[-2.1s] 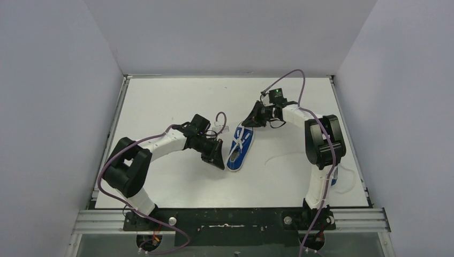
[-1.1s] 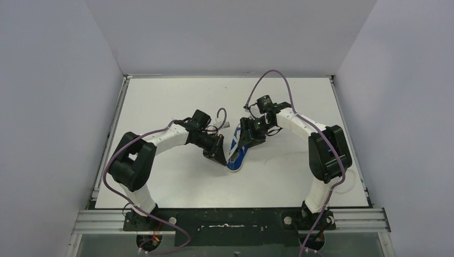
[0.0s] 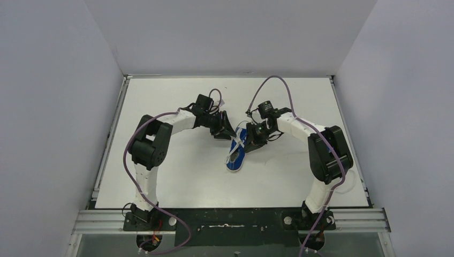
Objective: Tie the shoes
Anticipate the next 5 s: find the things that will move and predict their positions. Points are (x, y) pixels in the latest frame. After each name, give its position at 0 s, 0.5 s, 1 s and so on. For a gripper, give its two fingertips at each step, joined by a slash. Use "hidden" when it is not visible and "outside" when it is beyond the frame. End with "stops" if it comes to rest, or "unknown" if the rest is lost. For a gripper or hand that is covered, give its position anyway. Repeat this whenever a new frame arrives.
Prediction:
robot's left gripper: (232, 138)/(236, 136) (235, 136)/(236, 136) (232, 134)/(233, 133) (232, 135)/(232, 135) (231, 136)/(232, 136) (229, 141)/(229, 141) (220, 145)/(220, 144) (211, 147)/(214, 146) (226, 140)/(233, 139) (228, 143)/(234, 143) (230, 146)/(230, 145)
robot's right gripper: (244, 151)/(245, 151) (245, 152)/(246, 152) (251, 167)/(252, 167) (247, 152)/(256, 153) (237, 134)/(247, 135) (235, 133)/(244, 132) (236, 137)/(244, 135) stops

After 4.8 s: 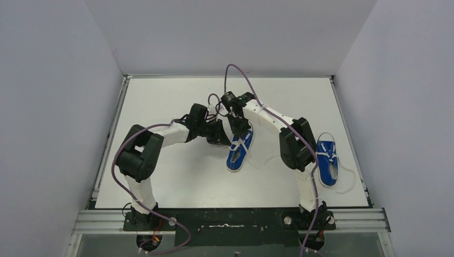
blue sneaker with white laces: (240, 147) (245, 145) (245, 145) (245, 145) (245, 145) (244, 145) (248, 144) (252, 143) (245, 139) (218, 131) (210, 129)
robot's left gripper: (230, 144)/(231, 144) (227, 150)/(227, 150) (230, 147)/(231, 147) (231, 147)/(232, 147) (225, 149)/(225, 149) (221, 152)/(222, 151) (215, 156)/(216, 156) (203, 141)/(213, 142) (196, 137)/(209, 138) (181, 141)/(194, 143) (172, 139)/(189, 139)
robot's right gripper: (239, 137)/(241, 137) (245, 134)/(247, 134) (243, 135)/(248, 134) (243, 133)/(245, 132) (253, 136)/(254, 136) (260, 134)/(261, 134) (263, 135)/(264, 135) (256, 129)/(275, 133) (246, 135)/(260, 141) (206, 120)/(222, 126) (293, 118)/(315, 126)

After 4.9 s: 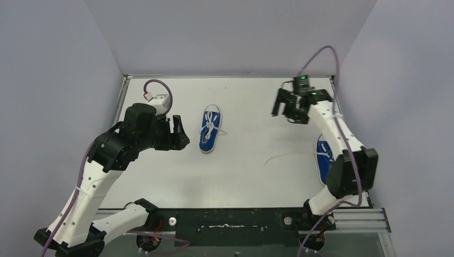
blue sneaker with white laces: (327, 160) (327, 160) (300, 154) (259, 150) (254, 152) (251, 155) stops
robot's left gripper: (172, 139)/(188, 140) (183, 142)/(199, 145) (196, 149)/(207, 152) (206, 148)/(215, 151) (217, 144)/(226, 149) (232, 138)/(239, 144) (234, 143)/(239, 147) (236, 143)/(238, 144) (234, 140)/(234, 140) (239, 146)/(240, 147) (244, 146)/(244, 147)
robot's right gripper: (272, 115)/(294, 121) (324, 147)/(342, 160) (292, 150)/(306, 158) (254, 153)/(265, 151) (248, 160)/(264, 157) (273, 150)/(293, 155) (283, 153)/(296, 169) (291, 159)/(297, 172) (288, 147)/(289, 148) (253, 112)/(254, 113) (260, 110)/(261, 111)

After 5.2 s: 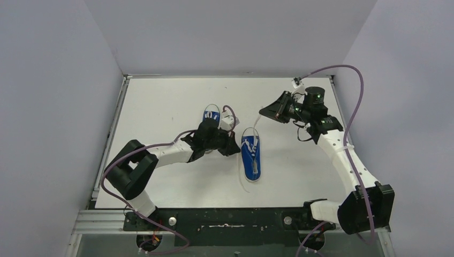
robot's left gripper: (240, 150)/(241, 150) (243, 159)/(243, 159) (248, 150)/(249, 150) (248, 141)/(249, 141) (239, 138)/(246, 137) (233, 143)/(239, 153) (238, 147)/(238, 148) (251, 132)/(251, 132) (253, 139)/(253, 140) stops
robot's right gripper: (259, 112)/(260, 112) (237, 132)/(249, 137) (249, 165)/(258, 160) (246, 168)/(249, 166) (249, 154)/(250, 153) (252, 154)/(253, 154) (249, 152)/(250, 152) (245, 147)/(246, 146) (249, 131)/(249, 131) (253, 125)/(254, 125) (252, 123)/(253, 124)

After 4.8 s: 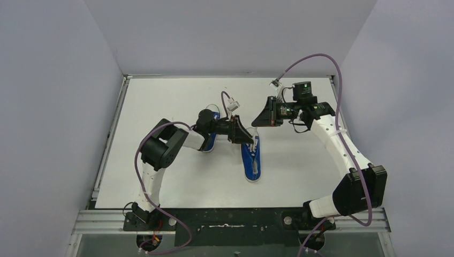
robot's right gripper: (252, 124)/(253, 124) (262, 120)/(263, 120) (248, 134)/(249, 135) (249, 138)/(250, 139) (254, 139)/(260, 141) (251, 145)/(253, 145) (259, 141)/(262, 141) (253, 135)/(259, 134) (247, 142)/(251, 141) (255, 144)/(260, 144) (254, 143)/(260, 143)

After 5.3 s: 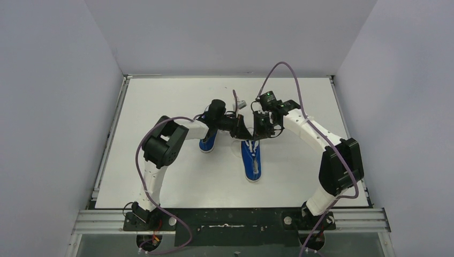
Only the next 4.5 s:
robot's left gripper: (253, 138)/(253, 138) (253, 138)/(253, 138) (255, 138)/(255, 139) (255, 138)/(255, 139) (254, 139)/(255, 139) (252, 141)/(253, 142) (233, 136)/(240, 142) (236, 143)/(241, 148) (216, 152)/(217, 152) (202, 165)/(203, 166)
robot's right gripper: (253, 139)/(255, 139) (250, 143)/(252, 143) (254, 143)/(257, 143) (254, 145)/(258, 145) (256, 145)/(257, 145) (255, 147)/(256, 148) (273, 156)/(275, 156) (275, 154)/(276, 154) (306, 149)/(308, 149) (324, 152)/(325, 152)

